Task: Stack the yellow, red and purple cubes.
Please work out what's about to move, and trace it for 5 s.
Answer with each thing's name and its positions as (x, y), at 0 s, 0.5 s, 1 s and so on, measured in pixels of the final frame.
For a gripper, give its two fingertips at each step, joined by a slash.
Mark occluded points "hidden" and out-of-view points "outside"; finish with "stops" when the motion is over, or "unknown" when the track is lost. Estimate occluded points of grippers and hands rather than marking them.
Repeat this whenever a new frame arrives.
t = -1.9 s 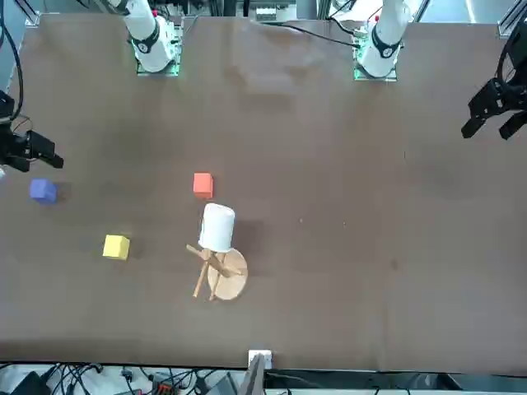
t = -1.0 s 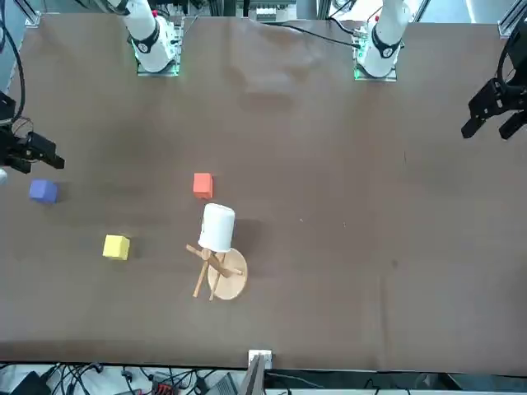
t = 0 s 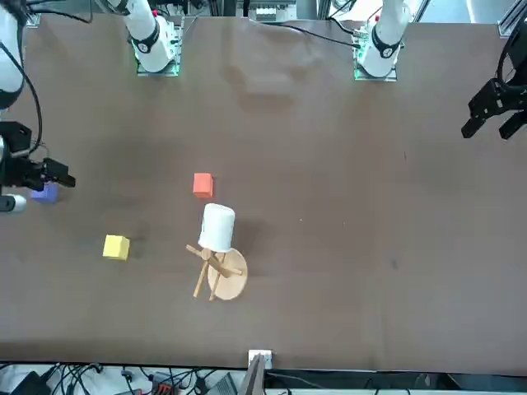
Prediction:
left gripper: (74, 183)/(42, 188) (86, 208)/(56, 213) (100, 230)/(73, 235) (110, 242)/(84, 247) (118, 247)/(94, 252) (122, 245)/(99, 250) (123, 244)/(100, 249) stops

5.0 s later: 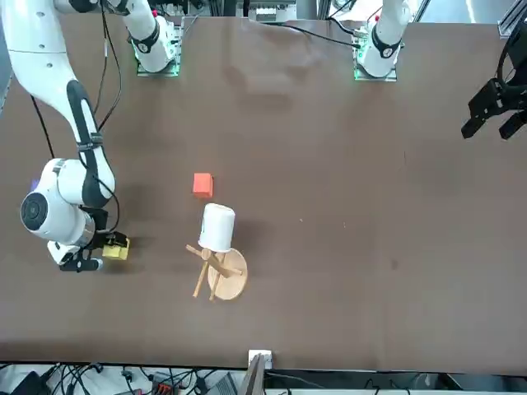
yellow cube: (116, 248) (116, 248) (116, 248) (115, 245) (111, 229) (113, 204) (119, 195) (125, 186) (126, 190) stops
left gripper: (126, 244)/(103, 249) (127, 244)/(103, 249) (125, 244)/(103, 248) (123, 242)/(102, 244) (120, 226)/(98, 227) (122, 199)/(101, 201) (128, 191)/(107, 193) (134, 182)/(113, 184) (134, 186)/(114, 187) (135, 189)/(114, 191) (136, 190)/(114, 191)

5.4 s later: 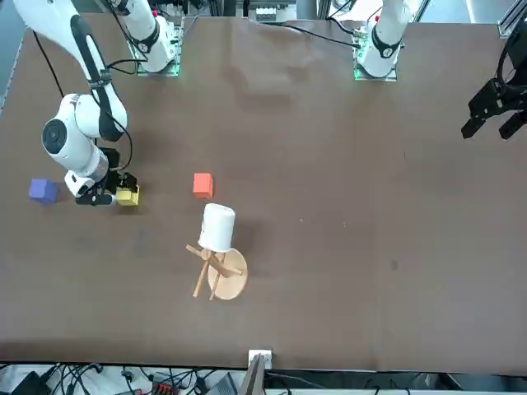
left gripper: (137, 190)/(114, 192) (134, 186)/(111, 188) (137, 182)/(114, 185) (160, 180)/(137, 183) (182, 178)/(160, 180) (202, 177)/(180, 179) (212, 179)/(190, 180) (214, 181)/(192, 183) stops

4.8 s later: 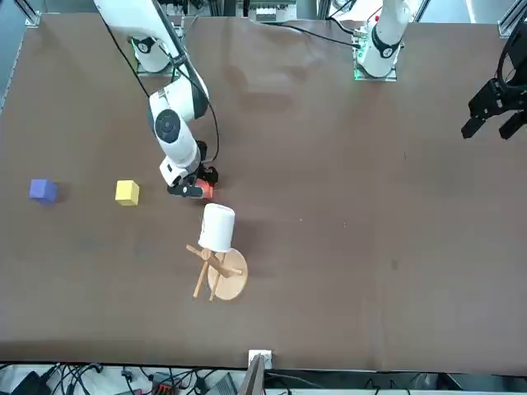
red cube: (203, 185) (203, 185) (203, 186) (196, 186) (181, 185) (161, 181) (137, 177) (122, 174) (118, 174) (118, 178) (119, 182)
left gripper: (215, 184)/(194, 186) (215, 186)/(194, 188) (214, 186)/(194, 188) (205, 186)/(187, 186) (190, 183)/(171, 183) (169, 179)/(149, 178) (145, 175)/(125, 174) (129, 172)/(110, 172) (126, 173)/(105, 173) (126, 177)/(106, 176) (126, 181)/(106, 180)

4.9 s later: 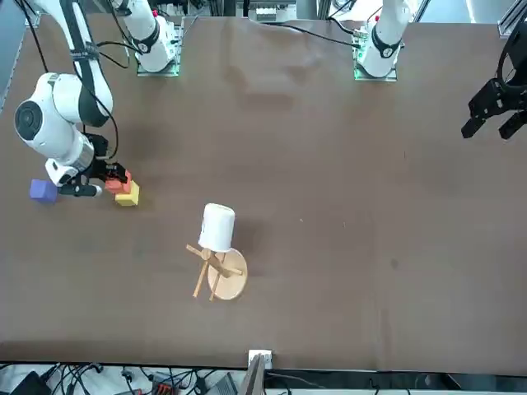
left gripper: (126, 180)/(106, 179) (126, 183)/(106, 182) (127, 184)/(106, 184) (127, 185)/(106, 185) (128, 186)/(106, 186) (128, 187)/(106, 187) (129, 188)/(105, 189) (128, 187)/(104, 188) (124, 184)/(100, 185) (103, 176)/(79, 178) (77, 168)/(52, 170)

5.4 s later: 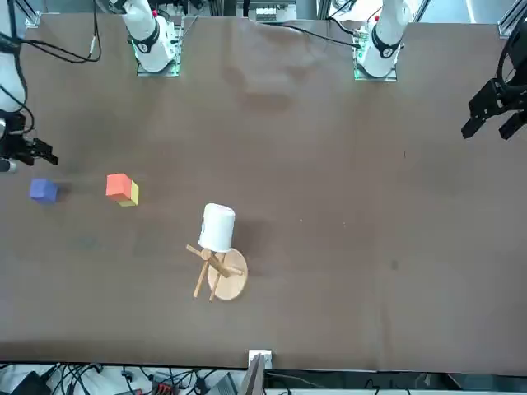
left gripper: (57, 161)/(32, 164) (43, 169)/(18, 172) (40, 183)/(15, 187) (45, 191)/(21, 196) (47, 192)/(24, 198) (47, 191)/(24, 196) (48, 188)/(26, 193) (51, 188)/(28, 193) (53, 188)/(30, 193) stops

